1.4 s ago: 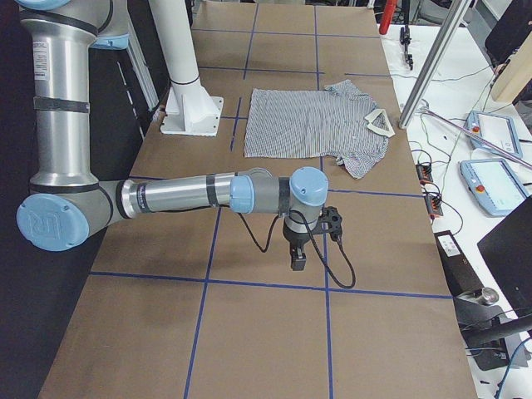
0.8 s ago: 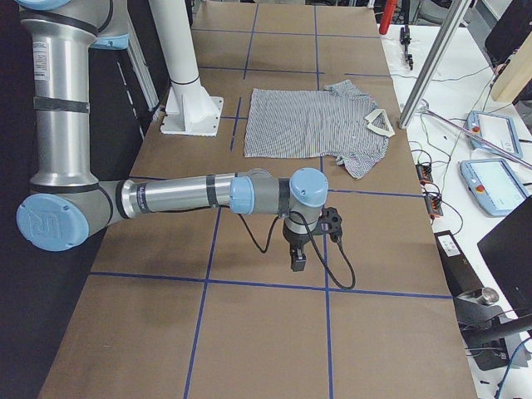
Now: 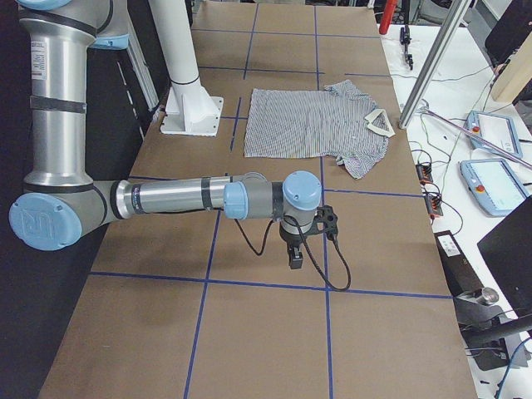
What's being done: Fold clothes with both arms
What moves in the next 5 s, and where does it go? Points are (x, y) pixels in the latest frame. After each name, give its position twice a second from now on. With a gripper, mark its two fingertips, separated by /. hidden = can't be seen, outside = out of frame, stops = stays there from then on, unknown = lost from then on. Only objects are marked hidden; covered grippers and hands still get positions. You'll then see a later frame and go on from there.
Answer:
robot's right gripper: (288, 235)/(293, 263) (285, 233)/(290, 261) (312, 206)/(315, 230) (347, 169)/(345, 189) (361, 160)/(356, 175) (361, 168)/(356, 180) (359, 175)/(357, 179) (359, 167)/(359, 167) (356, 137)/(356, 137) (358, 133)/(358, 133) (363, 137)/(362, 137)

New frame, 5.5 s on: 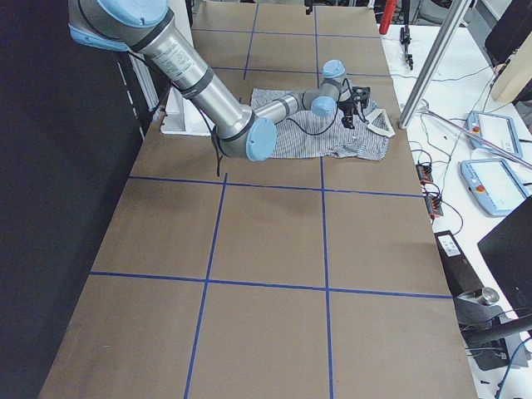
robot's left gripper: (310, 14)/(307, 17) (323, 37)/(323, 41) (338, 55)/(338, 61) (347, 70)/(347, 76) (347, 76)/(347, 81) (348, 79)/(348, 83) (349, 82)/(349, 83) (352, 85)/(352, 85) (348, 101)/(348, 101) (352, 102)/(352, 102) (347, 96)/(347, 100)
robot's right gripper: (356, 116)/(352, 129) (344, 110)/(340, 129) (341, 118)/(337, 137) (334, 124)/(331, 144) (332, 129)/(329, 149) (330, 131)/(328, 151) (329, 133)/(327, 153) (329, 132)/(327, 152) (328, 132)/(326, 152) (328, 131)/(326, 151) (324, 126)/(322, 147)

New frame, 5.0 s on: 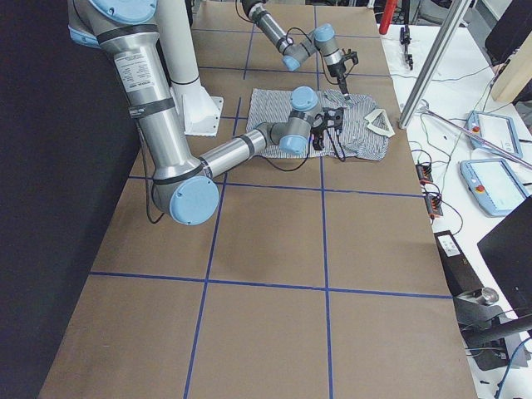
robot's left gripper: (347, 96)/(348, 100) (322, 83)/(321, 86) (309, 71)/(308, 74) (308, 72)/(307, 75) (307, 73)/(307, 76) (308, 73)/(307, 76) (308, 73)/(307, 76) (308, 72)/(307, 75) (307, 73)/(307, 76) (307, 72)/(307, 75) (298, 75)/(299, 77)
robot's right gripper: (324, 126)/(322, 147) (298, 120)/(291, 138) (263, 122)/(252, 137) (248, 149)/(236, 161) (247, 150)/(237, 161) (251, 151)/(241, 161) (253, 148)/(244, 157) (254, 149)/(245, 157) (253, 152)/(246, 159) (250, 154)/(249, 155) (252, 147)/(251, 147)

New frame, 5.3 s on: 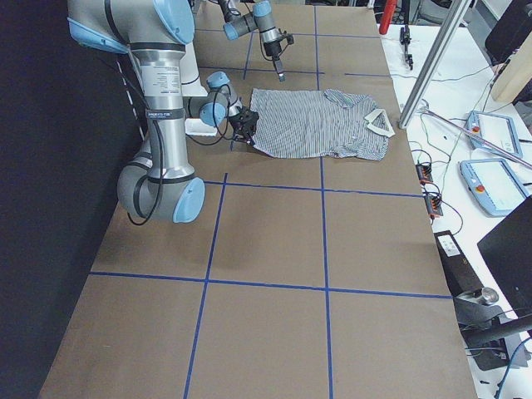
robot's left gripper: (281, 80)/(283, 83) (264, 82)/(267, 87) (258, 85)/(260, 91) (255, 87)/(256, 93) (255, 88)/(256, 93) (255, 90)/(255, 92) (254, 88)/(254, 88) (243, 75)/(243, 75) (242, 68)/(242, 68) (275, 71)/(275, 71) (306, 77)/(307, 77)
robot's right gripper: (253, 145)/(253, 145) (253, 145)/(253, 145) (253, 145)/(253, 145) (253, 145)/(253, 146) (253, 146)/(253, 146) (253, 146)/(253, 146) (253, 145)/(253, 146) (240, 139)/(239, 139) (235, 126)/(235, 126) (268, 131)/(268, 131) (309, 138)/(309, 138)

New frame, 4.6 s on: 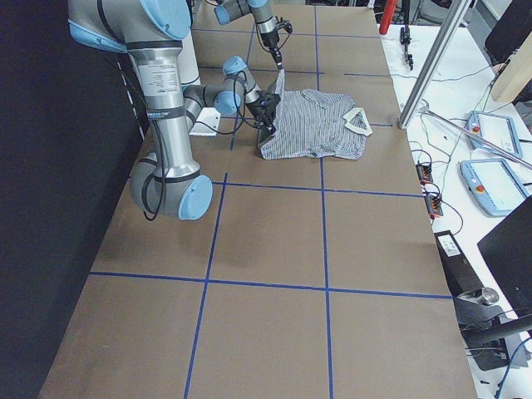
striped polo shirt: (313, 124) (322, 125) (325, 125) stops
robot's left gripper: (281, 71)/(281, 71) (311, 78)/(311, 78) (330, 82)/(330, 82) (339, 83)/(339, 83) (342, 85)/(342, 85) (341, 86)/(342, 86) (337, 82)/(339, 83) stops
robot's right gripper: (275, 132)/(274, 132) (316, 139)/(316, 140) (345, 150)/(345, 151) (353, 154)/(353, 154) (354, 157)/(354, 157) (356, 151)/(353, 155) (347, 138)/(340, 147) (315, 145)/(306, 157) (305, 147)/(295, 158) (301, 150)/(292, 160) (297, 157)/(296, 158)

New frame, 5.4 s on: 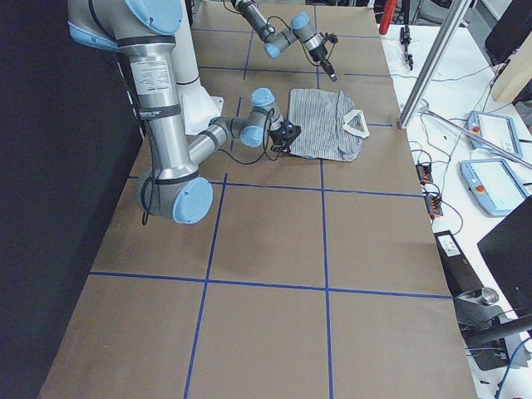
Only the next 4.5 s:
striped polo shirt: (325, 125) (297, 133) (270, 141) (256, 145) stops
robot's left gripper: (334, 81)/(336, 82) (327, 84)/(329, 84) (317, 85)/(319, 85) (295, 84)/(298, 84) (268, 94)/(270, 96) (262, 99)/(264, 102) (262, 102)/(264, 105) (262, 103)/(264, 106) (263, 103)/(265, 106) (267, 103)/(267, 103)
robot's right gripper: (288, 152)/(288, 152) (238, 146)/(238, 147) (206, 135)/(205, 137) (222, 130)/(211, 145) (268, 125)/(257, 142) (278, 125)/(266, 142) (278, 127)/(267, 144) stops

